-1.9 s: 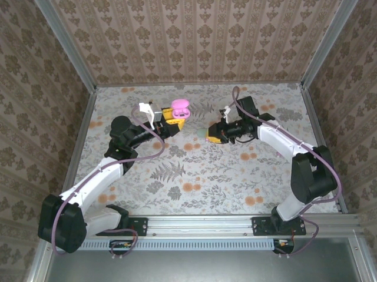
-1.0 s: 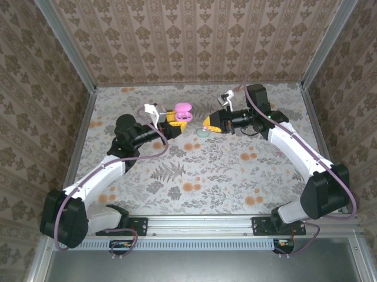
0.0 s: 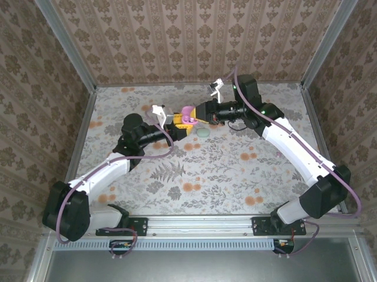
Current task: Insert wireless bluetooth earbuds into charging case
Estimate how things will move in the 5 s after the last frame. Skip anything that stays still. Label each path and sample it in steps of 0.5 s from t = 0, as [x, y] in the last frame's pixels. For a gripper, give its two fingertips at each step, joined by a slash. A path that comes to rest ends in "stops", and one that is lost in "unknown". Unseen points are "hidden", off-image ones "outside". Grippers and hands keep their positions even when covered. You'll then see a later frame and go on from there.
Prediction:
robot's right gripper: [191, 115]/[192, 116] [188, 116]/[190, 117] [187, 114]/[189, 115] [185, 114]/[187, 115] [185, 114]/[189, 115] [187, 113]/[191, 114] [197, 111]/[203, 112] [271, 143]/[278, 149] [279, 152]/[286, 159] [277, 149]/[284, 156] [270, 151]/[277, 157]

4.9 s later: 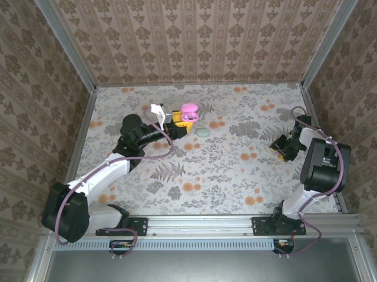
pink earbud: [276, 153] [272, 152] [268, 151] [268, 151] [268, 151] [268, 151] [268, 151] [268, 151] [264, 147] [256, 138] [245, 129]
robot's right gripper: [272, 150]/[278, 156] [266, 147]/[273, 153] [269, 144]/[276, 148] [265, 147]/[273, 150] [266, 149]/[273, 152] [266, 150]/[271, 152] [266, 148]/[272, 150] [265, 149]/[271, 150] [265, 150]/[270, 151] [265, 150]/[269, 151] [244, 125]/[247, 127]

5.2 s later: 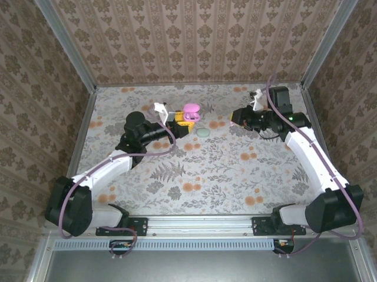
pink earbud: [232, 123] [209, 118] [201, 117] [198, 117] [198, 117] [198, 117] [199, 118] [200, 119] hidden hidden hidden
robot's right gripper: [230, 118]/[232, 120] [208, 111]/[210, 112] [199, 112]/[202, 112] [197, 112]/[199, 112] [197, 112]/[200, 113] [197, 112]/[202, 112] [208, 103]/[214, 105] [201, 95]/[208, 100] [196, 103]/[202, 108] [197, 111]/[202, 117] [194, 111]/[197, 116]

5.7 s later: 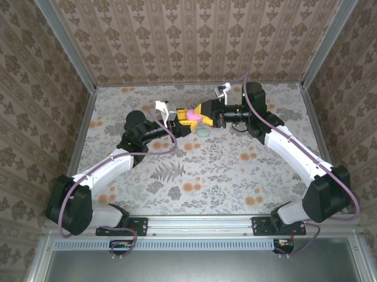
pink charging case: [194, 115] [194, 115] [196, 116] [201, 123] [202, 139] [202, 149] [205, 152] stops
robot's left gripper: [194, 114]/[197, 120] [194, 114]/[197, 120] [194, 114]/[197, 121] [191, 109]/[198, 122] [176, 106]/[188, 118] [172, 106]/[185, 117] [171, 105]/[185, 116] [159, 107]/[178, 116] [120, 125]/[141, 125] [117, 133]/[137, 133] [114, 133]/[135, 132]
robot's right gripper: [194, 112]/[197, 117] [194, 112]/[197, 117] [196, 113]/[198, 116] [205, 117]/[207, 120] [202, 142]/[205, 145] [204, 148]/[207, 151] [205, 150]/[212, 153] [225, 129]/[240, 131] [266, 137]/[284, 140] [253, 136]/[271, 136] [253, 132]/[274, 132]

